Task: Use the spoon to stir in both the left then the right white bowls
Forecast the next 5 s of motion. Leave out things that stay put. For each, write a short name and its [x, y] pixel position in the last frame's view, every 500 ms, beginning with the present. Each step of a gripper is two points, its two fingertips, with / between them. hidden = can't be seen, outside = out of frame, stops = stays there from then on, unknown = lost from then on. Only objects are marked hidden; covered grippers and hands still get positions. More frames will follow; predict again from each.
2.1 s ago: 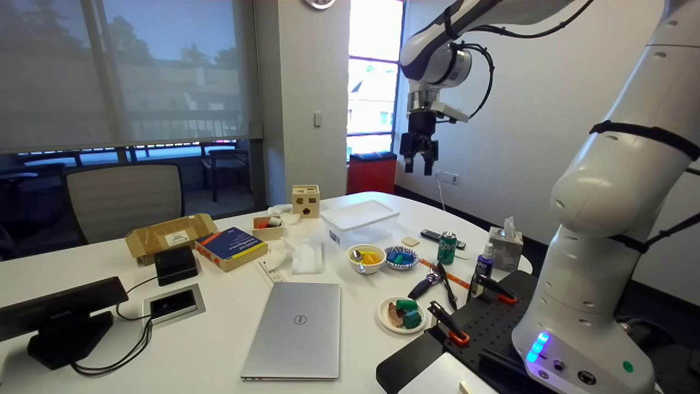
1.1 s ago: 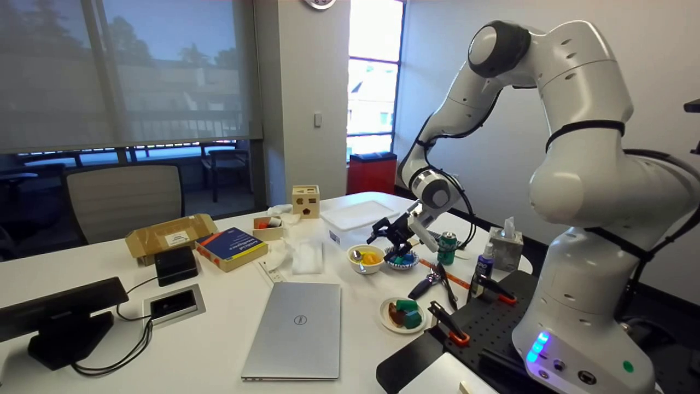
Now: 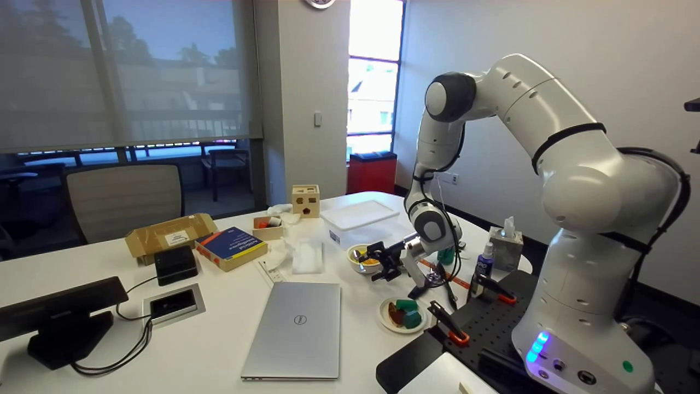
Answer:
metal spoon: [360, 258] [360, 258] [361, 258] [360, 256] [361, 250] [368, 247] [377, 251] [378, 252] [377, 251] [375, 250] [382, 258]
white bowl with yellow blocks: [366, 259] [366, 259] [366, 259] [366, 259] [366, 259] [366, 259] [376, 263] [379, 265] [379, 265] [378, 265] [379, 271]
gripper: [373, 280]/[361, 264] [366, 276]/[357, 265] [360, 274]/[359, 272] [360, 270]/[359, 270] [365, 258]/[365, 258] [372, 249]/[371, 248] [378, 252]/[377, 252] [380, 259]/[379, 258] [376, 258]/[375, 258] [376, 251]/[375, 251] [384, 259]/[383, 259]

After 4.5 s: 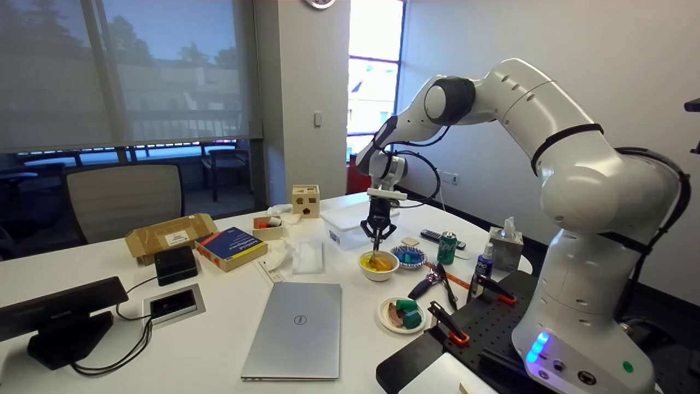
metal spoon: [375, 250] [382, 259] [380, 259] [371, 252] [371, 246] [376, 248] [373, 251] [366, 248] [364, 242] [382, 236] [407, 246]
white bowl with yellow blocks: [378, 265] [379, 271] [377, 269] [366, 258] [364, 256] [365, 255] [362, 255] [356, 255] stops
gripper: [376, 251]/[376, 251] [384, 260]/[383, 260] [381, 264]/[380, 264] [370, 258]/[370, 258] [370, 248]/[369, 248] [378, 252]/[377, 252] [374, 259]/[373, 259] [366, 255]/[366, 255] [364, 245]/[363, 245] [385, 240]/[384, 240] [409, 252]/[408, 251]

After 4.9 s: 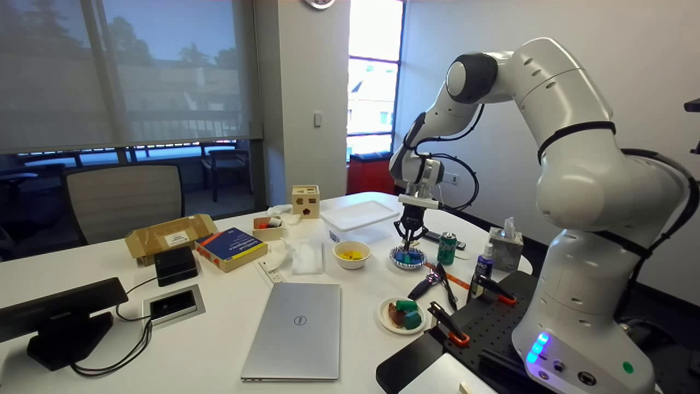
blue-patterned white bowl with blue blocks: [408, 258] [408, 258] [404, 258] [401, 257] [401, 257] [401, 257] [399, 259] [399, 256] [394, 250] stops

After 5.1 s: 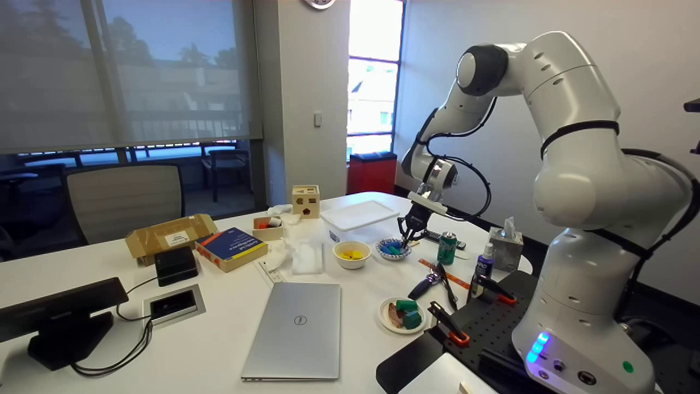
metal spoon: [406, 242] [402, 245] [397, 244] [392, 243] [386, 239] [383, 241] [386, 258] [384, 274] stops
gripper: [404, 249]/[403, 248] [400, 250]/[399, 250] [396, 252]/[396, 251] [393, 248]/[392, 248] [383, 245]/[382, 244] [381, 245]/[380, 245] [388, 269]/[386, 268] [383, 284]/[382, 283] [383, 289]/[377, 287] [395, 275]/[376, 268] [403, 252]/[379, 243]

